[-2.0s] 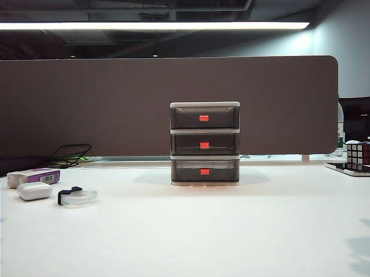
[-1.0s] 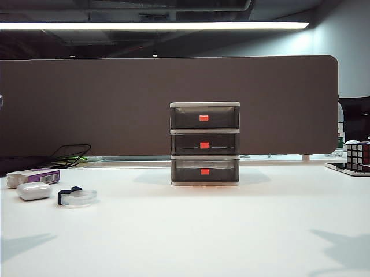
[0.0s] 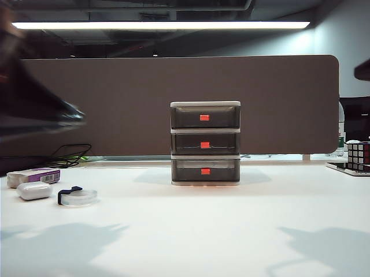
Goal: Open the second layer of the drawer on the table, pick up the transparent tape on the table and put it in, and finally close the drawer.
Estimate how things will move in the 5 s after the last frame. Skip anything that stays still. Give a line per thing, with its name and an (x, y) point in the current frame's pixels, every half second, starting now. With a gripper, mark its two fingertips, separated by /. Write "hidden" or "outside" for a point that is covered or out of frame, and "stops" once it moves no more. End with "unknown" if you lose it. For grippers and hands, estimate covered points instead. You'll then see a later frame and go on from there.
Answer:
robot's left gripper: (80, 122)/(86, 119) (181, 123)/(186, 120) (208, 116)/(214, 115) (197, 152)/(218, 150) (194, 142)/(214, 139) (197, 145)/(216, 143) (195, 146)/(214, 145) (201, 146)/(208, 145) (202, 146)/(204, 146) stops
robot's right gripper: (358, 66)/(358, 66) (316, 64)/(316, 64) (274, 77)/(274, 77) (255, 84)/(255, 84) (268, 87)/(268, 87) (263, 82)/(263, 82) (263, 82)/(263, 82) (263, 82)/(263, 82) (257, 84)/(257, 84) (240, 100)/(240, 100) (218, 109)/(218, 109)

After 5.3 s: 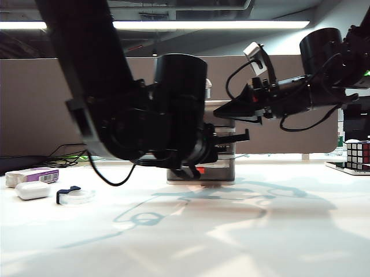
white three-drawer cabinet: (201, 143) (194, 143) (191, 143) stops
robot's left gripper: (197, 151)/(199, 151) (195, 151)/(197, 151) (216, 157)/(219, 157) (200, 146)/(225, 143) (123, 129)/(152, 126) (69, 140)/(85, 136) (55, 145)/(73, 156) (59, 187)/(83, 206) (66, 192)/(95, 204) (69, 197)/(95, 204) (69, 197)/(95, 204)
robot's right gripper: (216, 111)/(216, 111) (217, 110)/(217, 110) (216, 109)/(216, 109) (216, 108)/(216, 108) (214, 99)/(214, 99) (214, 85)/(214, 85) (212, 81)/(212, 81) stops

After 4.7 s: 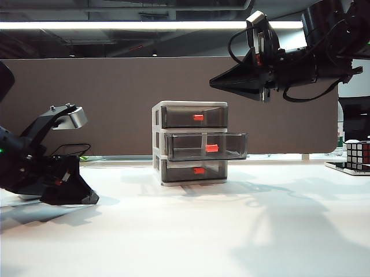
transparent tape roll with dark cutter: (79, 197) (83, 197) (85, 194) (90, 159) (151, 100) (187, 110) (194, 145) (199, 151) (201, 151) (201, 151) (195, 149)
robot's left gripper: (69, 197)/(95, 204) (78, 198)/(93, 202) (80, 197)/(93, 200) (84, 159)/(98, 161) (151, 94)/(164, 92) (187, 107)/(200, 105) (186, 120)/(204, 118) (180, 88)/(190, 86) (190, 133)/(191, 132) (202, 145)/(202, 145) (192, 142)/(193, 142)
robot's right gripper: (211, 80)/(211, 80) (211, 80)/(211, 80) (211, 80)/(211, 80) (211, 81)/(211, 81) (211, 82)/(211, 82) (210, 82)/(210, 82) (208, 82)/(208, 82) (207, 80)/(207, 80) (202, 49)/(202, 49) (185, 85)/(185, 85) (186, 91)/(186, 91)

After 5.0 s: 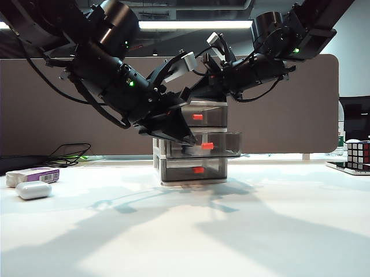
transparent tape roll with dark cutter: (195, 149) (190, 148) (186, 147) stops
translucent second drawer with red handle: (200, 145) (196, 144) (192, 143) stops
robot's left gripper: (193, 143)/(194, 143) (188, 142)/(189, 142) (177, 138)/(178, 138) (172, 131)/(173, 132) (148, 77)/(149, 77) (16, 29)/(17, 28) outside outside outside outside outside
robot's right gripper: (186, 91)/(186, 91) (186, 93)/(186, 93) (187, 93)/(187, 93) (187, 94)/(187, 94) (195, 41)/(195, 41) (257, 29)/(257, 29) (319, 44)/(319, 44) outside outside outside outside

